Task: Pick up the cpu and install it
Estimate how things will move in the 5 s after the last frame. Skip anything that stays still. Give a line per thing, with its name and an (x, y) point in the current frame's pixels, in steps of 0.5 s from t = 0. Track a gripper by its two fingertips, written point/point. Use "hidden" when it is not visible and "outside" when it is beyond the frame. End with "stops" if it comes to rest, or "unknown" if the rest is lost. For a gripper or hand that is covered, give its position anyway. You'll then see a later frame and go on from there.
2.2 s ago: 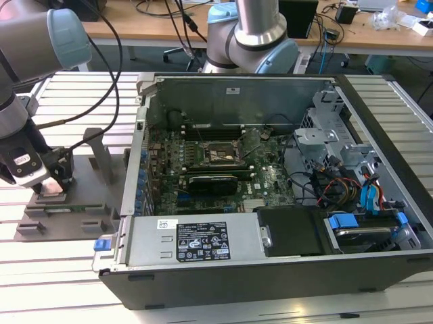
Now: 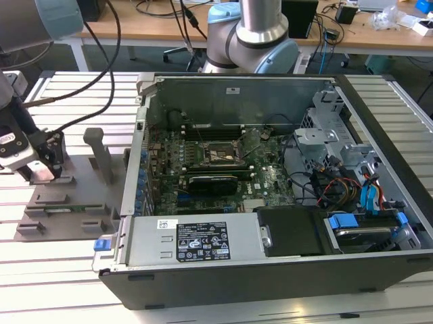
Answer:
square silver CPU: (41, 171) (39, 169) (36, 167) (34, 165) (32, 162) (29, 159) (27, 155) (24, 151) (21, 147) (19, 143) (16, 139)
gripper: (58, 178)/(32, 180) (56, 175)/(30, 177) (55, 172)/(28, 174) (53, 169)/(26, 172) (51, 166)/(24, 168) (49, 162)/(21, 165) (46, 158)/(18, 161) (44, 155)/(15, 158) (43, 152)/(13, 155) (40, 149)/(11, 151) (38, 145)/(8, 148)

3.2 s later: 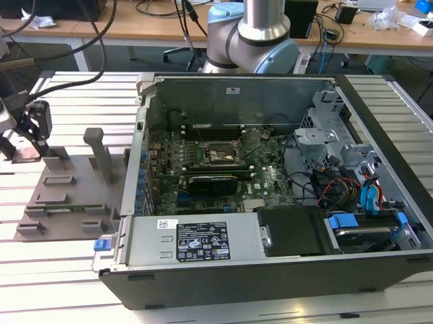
square silver CPU: (26, 153) (23, 149) (20, 145) (18, 142) (15, 136) (10, 125) (6, 115) (2, 104) (26, 104) (45, 104) (60, 105)
gripper: (46, 157)/(17, 160) (44, 154)/(15, 156) (42, 151)/(12, 153) (40, 147)/(10, 150) (35, 140)/(4, 143) (21, 117)/outside (18, 112)/outside (28, 112)/outside (51, 112)/(18, 114) (68, 112)/(36, 114) (86, 112)/(55, 114)

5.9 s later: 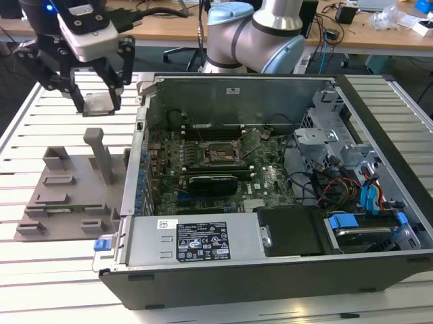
square silver CPU: (98, 104) (114, 104) (131, 104) (145, 103) (160, 103) (174, 104) (189, 104) (202, 104) (214, 104) (226, 104) (238, 104)
gripper: (120, 111)/(89, 114) (135, 111)/(106, 114) (148, 111)/(118, 113) (162, 111)/(133, 113) (175, 111)/(146, 113) (189, 111)/(161, 113) (205, 111)/(177, 113) (216, 110)/(188, 113) (228, 110)/(201, 113) (239, 110)/(212, 113) (250, 110)/(224, 112)

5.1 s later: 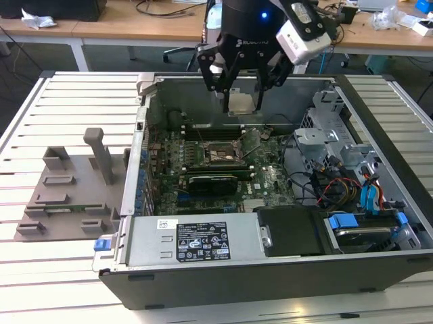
square silver CPU: (241, 104) (252, 104) (263, 104) (275, 104) (290, 105) (295, 106) (294, 108) (285, 111) (282, 114) (280, 116) (279, 118)
gripper: (253, 110)/(226, 112) (264, 110)/(238, 112) (274, 110)/(248, 112) (285, 109)/(259, 112) (298, 109)/(272, 112) (311, 109)/(285, 112) (306, 112)/(281, 115) (296, 115)/(271, 117) (292, 119)/(267, 121) (291, 121)/(267, 123) (289, 123)/(266, 125)

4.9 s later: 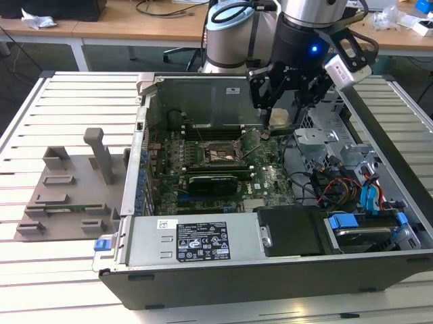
square silver CPU: (279, 118) (278, 120) (276, 122) (275, 124) (274, 125) (274, 127) (272, 129) (271, 131) stops
gripper: (290, 122)/(266, 125) (288, 125)/(265, 127) (287, 126)/(264, 129) (286, 128)/(263, 130) (285, 130)/(262, 132) (284, 131)/(261, 134) (283, 133)/(260, 136) (282, 136)/(259, 138) (281, 137)/(259, 139) stops

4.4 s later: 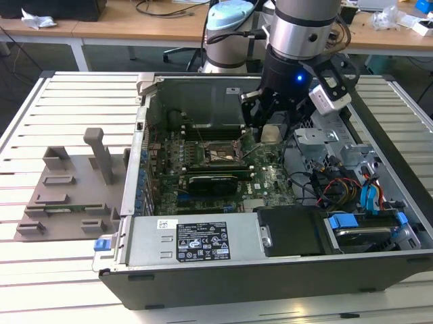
square silver CPU: (270, 134) (269, 134) (269, 134) (269, 134) (269, 134) (268, 136) (268, 138) (267, 140) (260, 139) (253, 137) (247, 137)
gripper: (281, 138)/(258, 141) (280, 140)/(258, 142) (280, 139)/(258, 141) (279, 138)/(257, 141) (279, 138)/(257, 141) (279, 141)/(257, 143) (278, 142)/(256, 145) (277, 144)/(256, 146) (273, 143)/(252, 145) (262, 142)/(241, 144) (257, 141)/(236, 143)

